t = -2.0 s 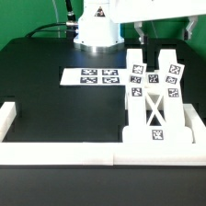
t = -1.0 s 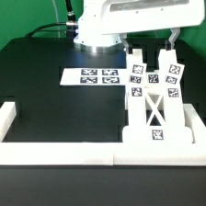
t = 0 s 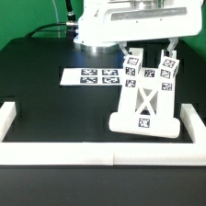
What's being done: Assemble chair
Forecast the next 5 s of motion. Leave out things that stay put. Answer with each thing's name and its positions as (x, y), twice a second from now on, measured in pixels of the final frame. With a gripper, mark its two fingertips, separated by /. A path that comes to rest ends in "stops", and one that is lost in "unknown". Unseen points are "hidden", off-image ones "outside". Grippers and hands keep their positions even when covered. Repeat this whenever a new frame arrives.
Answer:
white toy chair: (147, 94) (149, 92) (151, 89) (154, 88) (159, 89) (161, 90) (160, 93) (159, 93) (159, 91) stops
white cube nut: (168, 68) (170, 66) (172, 63) (173, 62) (175, 62) (176, 63) (176, 66) (175, 66) (173, 64) stops
gripper: (132, 62)/(164, 59) (135, 62)/(167, 59) (136, 61)/(167, 59) (139, 61)/(170, 60) (141, 63)/(172, 62) (134, 66)/(165, 65) (132, 66)/(164, 66) (133, 66)/(165, 66) (131, 66)/(162, 66) (131, 66)/(163, 66) (132, 60)/(161, 60)

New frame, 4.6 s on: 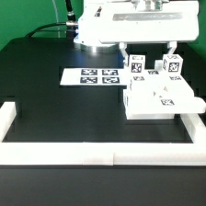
white toy chair: (158, 90) (158, 90) (158, 90) (159, 91) (160, 94) (160, 97) (160, 99) stops
white cube nut: (173, 64) (173, 64) (173, 64) (173, 64) (174, 67) (176, 70) (176, 72) stops
gripper: (132, 65)/(163, 65) (131, 59)/(160, 59) (128, 60)/(157, 60) (128, 60)/(157, 60) (128, 61)/(158, 62) (129, 65)/(160, 65) (127, 66)/(159, 67) (137, 55)/(169, 54) (143, 49)/(174, 46) (141, 56)/(174, 52) (142, 58)/(175, 55)

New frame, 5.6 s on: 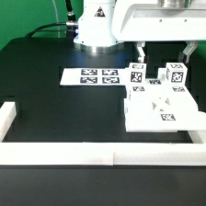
white toy chair: (160, 101) (161, 103) (164, 131) (164, 131) (164, 131) (164, 131) (165, 131) (166, 126) (166, 119) (163, 113) (162, 110)
white cube nut: (176, 73) (177, 75) (187, 101) (187, 101) (187, 101) (187, 101) (188, 100) (188, 94) (185, 86) (179, 82) (176, 79)
gripper: (147, 64)/(179, 63) (152, 65)/(185, 64) (153, 70)/(187, 69) (149, 72)/(182, 72) (135, 60)/(170, 60) (133, 62)/(169, 62) (134, 71)/(172, 71) (140, 77)/(176, 77) (133, 79)/(168, 79) (128, 82)/(162, 82) (131, 72)/(166, 72)

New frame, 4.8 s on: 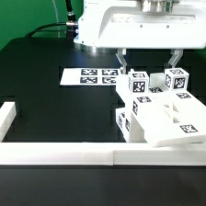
white toy chair: (162, 110) (162, 110) (162, 110) (162, 110) (162, 110) (161, 110) (160, 110) (160, 110) (161, 109) (164, 106) (162, 105)
gripper: (129, 78)/(163, 78) (136, 59)/(173, 59) (154, 62)/(191, 62) (166, 70)/(203, 69) (162, 76)/(199, 75) (160, 81)/(194, 81) (165, 85)/(180, 85) (166, 84)/(181, 85) (167, 84)/(183, 85) (170, 83)/(184, 85) (174, 82)/(186, 84)

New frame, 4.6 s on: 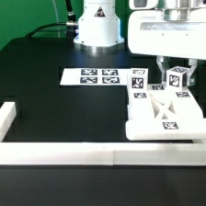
white toy chair: (164, 106) (162, 105) (160, 103) (161, 104) (164, 105) (166, 106) (166, 106) (166, 106) (165, 105) (164, 105) (162, 103)
white cube nut: (177, 78) (180, 77) (182, 76) (183, 77) (182, 77) stops
gripper: (170, 83)/(185, 85) (174, 82)/(185, 84) (177, 81)/(184, 84) (179, 80)/(186, 85) (174, 79)/(194, 86) (169, 80)/(200, 85) (166, 80)/(204, 82) (167, 80)/(204, 80) (165, 83)/(199, 81) (173, 84)/(188, 83) (173, 83)/(190, 83)

